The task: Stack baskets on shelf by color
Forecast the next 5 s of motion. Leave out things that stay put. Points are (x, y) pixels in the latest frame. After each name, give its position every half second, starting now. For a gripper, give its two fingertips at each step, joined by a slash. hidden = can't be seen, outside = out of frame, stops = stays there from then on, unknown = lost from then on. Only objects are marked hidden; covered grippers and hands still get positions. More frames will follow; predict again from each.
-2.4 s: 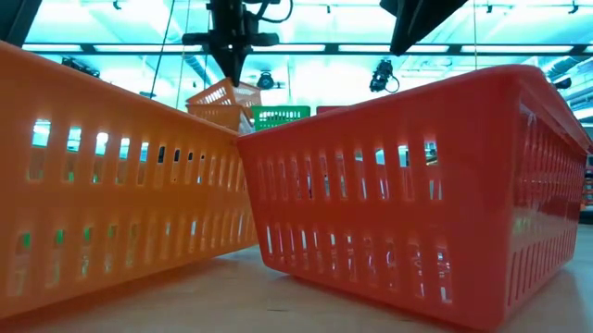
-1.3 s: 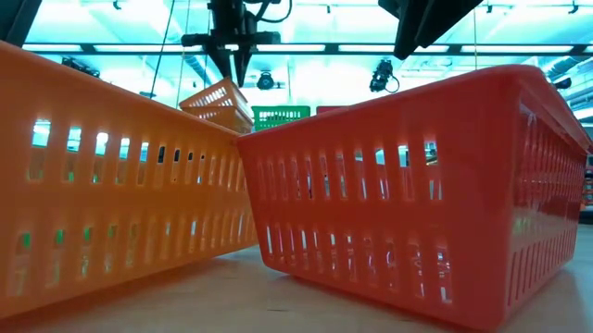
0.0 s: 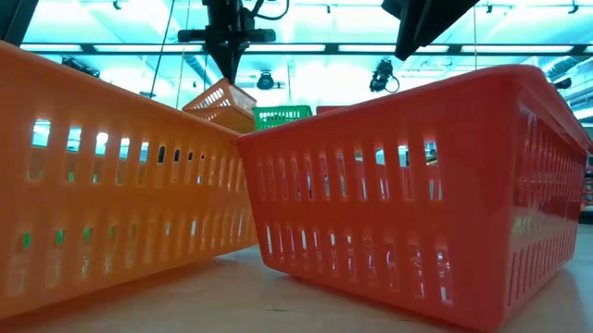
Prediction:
orange plastic basket: (220, 103) (220, 103) (221, 102) (221, 102) (222, 101) (223, 100) (221, 112) (220, 118) (220, 118) (220, 118) (222, 123)
robot's left gripper: (229, 82)/(230, 82) (228, 81)/(229, 81) (233, 83)/(239, 83) (230, 89)/(244, 89) (236, 95)/(243, 95) (239, 95)/(241, 95) (239, 94)/(244, 94) (230, 87)/(234, 87) (223, 78)/(221, 78) (220, 83)/(217, 83) (205, 112)/(197, 112)
robot's right gripper: (419, 45)/(401, 59) (419, 45)/(401, 58) (420, 45)/(401, 58) (420, 44)/(402, 58) (423, 43)/(403, 58) (423, 43)/(403, 58) (423, 43)/(404, 58) (423, 43)/(404, 58) (423, 43)/(404, 58) (431, 38)/(410, 54) (433, 41)/(411, 56)

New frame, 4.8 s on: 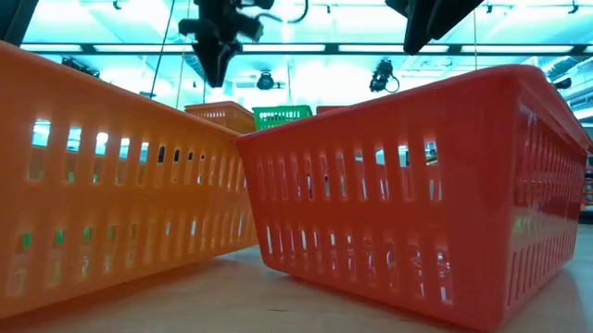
orange plastic basket: (220, 118) (224, 127) (225, 127) (225, 127) (221, 126) (208, 123) (207, 118) stops
orange plastic basket: (221, 122) (224, 130) (225, 130) (225, 130) (221, 130) (208, 127) (208, 122) stops
robot's left gripper: (216, 90)/(211, 90) (214, 108)/(205, 110) (213, 99)/(203, 101) (215, 111)/(205, 113) (219, 125)/(213, 125) (204, 120)/(203, 120) (209, 115)/(208, 115) (211, 114)/(210, 114) (210, 103)/(208, 102) (212, 72)/(209, 70) (232, 9)/(233, 3)
robot's right gripper: (431, 39)/(409, 54) (432, 44)/(410, 58) (434, 46)/(412, 60) (415, 62)/(397, 72) (415, 66)/(398, 75) (417, 67)/(399, 76) (417, 67)/(399, 76) (418, 67)/(400, 76) (420, 68)/(402, 77) (416, 70)/(399, 78) (352, 58)/(348, 68)

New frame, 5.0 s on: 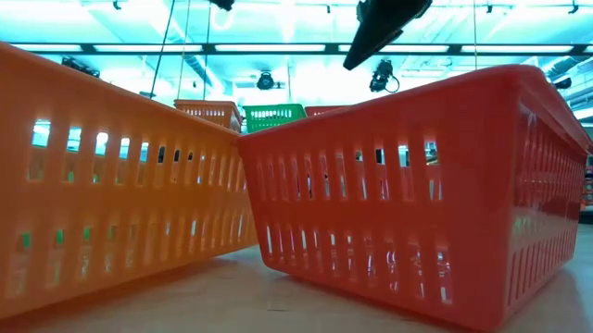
red plastic basket: (419, 196) (419, 196) (421, 197) (439, 200) (476, 203) (484, 203) (484, 203) (464, 176) (408, 112) (339, 57) (332, 81)
orange plastic basket: (120, 183) (120, 183) (121, 184) (125, 190) stops
robot's left gripper: (230, 10)/(232, 4) outside outside outside outside outside outside outside outside outside outside
robot's right gripper: (351, 60)/(347, 68) (403, 54)/(397, 72) (492, 110)/(484, 128) (505, 234)/(497, 229) (435, 184)/(433, 177) (495, 89)/(480, 103) (549, 157)/(519, 159) (501, 185)/(498, 185) (417, 68)/(416, 68) (338, 36)/(339, 36) (333, 66)/(333, 66)

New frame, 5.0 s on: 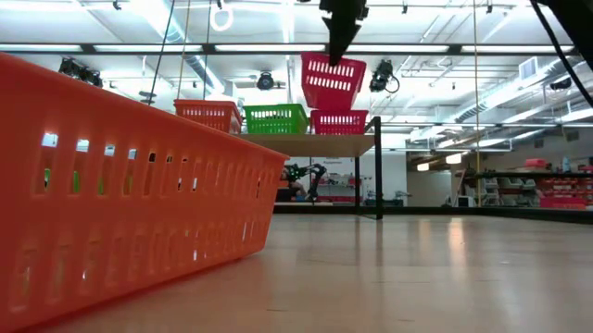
red plastic basket: (332, 81) (325, 73) (334, 88) (339, 102) (339, 102) (342, 114) stops
robot's left gripper: outside outside outside outside outside outside outside outside outside outside (124, 79)/(105, 69)
robot's right gripper: (333, 66)/(333, 66) (328, 59)/(328, 59) (335, 74)/(335, 74) (341, 96)/(341, 96) (340, 92)/(340, 92) (344, 91)/(344, 92) (343, 89)/(344, 91) (343, 48)/(343, 61) (327, 23)/(330, 59) (240, 35)/(253, 66) (293, 58)/(299, 84)

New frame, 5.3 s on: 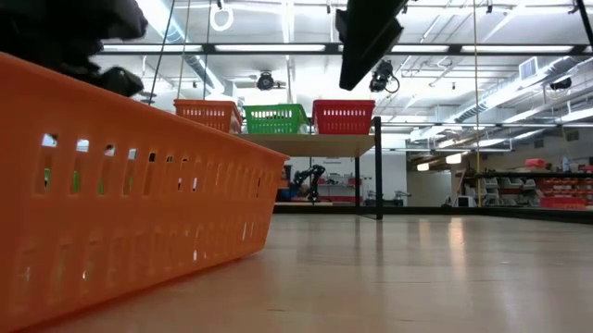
green plastic basket: (83, 205) (108, 204) (146, 202) (159, 202) (159, 202) (161, 201) (188, 175) (249, 91) (276, 55) (276, 70) (274, 84)
robot's left gripper: (111, 150)/(76, 144) (163, 186)/(145, 192) (203, 173)/(204, 181) (176, 165)/(178, 172) (127, 143)/(102, 140) (145, 192)/(126, 199) (179, 185)/(178, 185) (240, 70)/(240, 70) (271, 45)/(270, 45) (269, 66)/(268, 66) (266, 76)/(266, 76)
robot's right gripper: (352, 60)/(348, 87) (355, 52)/(351, 80) (356, 51)/(352, 79) (346, 55)/(344, 80) (338, 49)/(337, 76) (336, 45)/(336, 74) (348, 48)/(346, 75) (390, 36)/(377, 71) (381, 14)/(367, 57) (333, 50)/(326, 72) (320, 67)/(315, 83)

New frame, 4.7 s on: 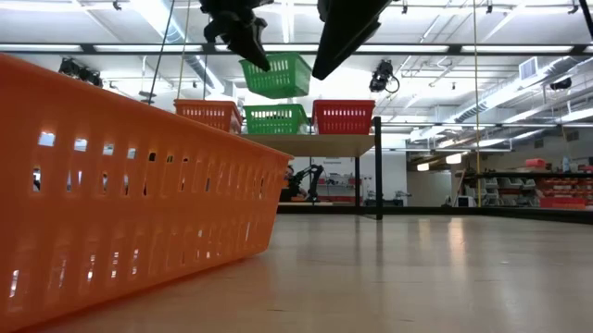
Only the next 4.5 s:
green plastic basket: (275, 76) (274, 90) (272, 104) (271, 111) (271, 115) (271, 115) (271, 115) (271, 115) (277, 115) (278, 116)
robot's left gripper: (268, 68)/(268, 68) (270, 89)/(270, 89) (267, 99)/(267, 99) (268, 99)/(267, 99) (265, 100)/(265, 100) (265, 120)/(264, 119) (266, 119)/(266, 118) (267, 118)/(267, 118) (279, 87)/(279, 86) (264, 84)/(264, 83)
robot's right gripper: (325, 60)/(319, 78) (324, 64)/(319, 81) (330, 63)/(325, 80) (333, 64)/(326, 81) (334, 65)/(325, 81) stops

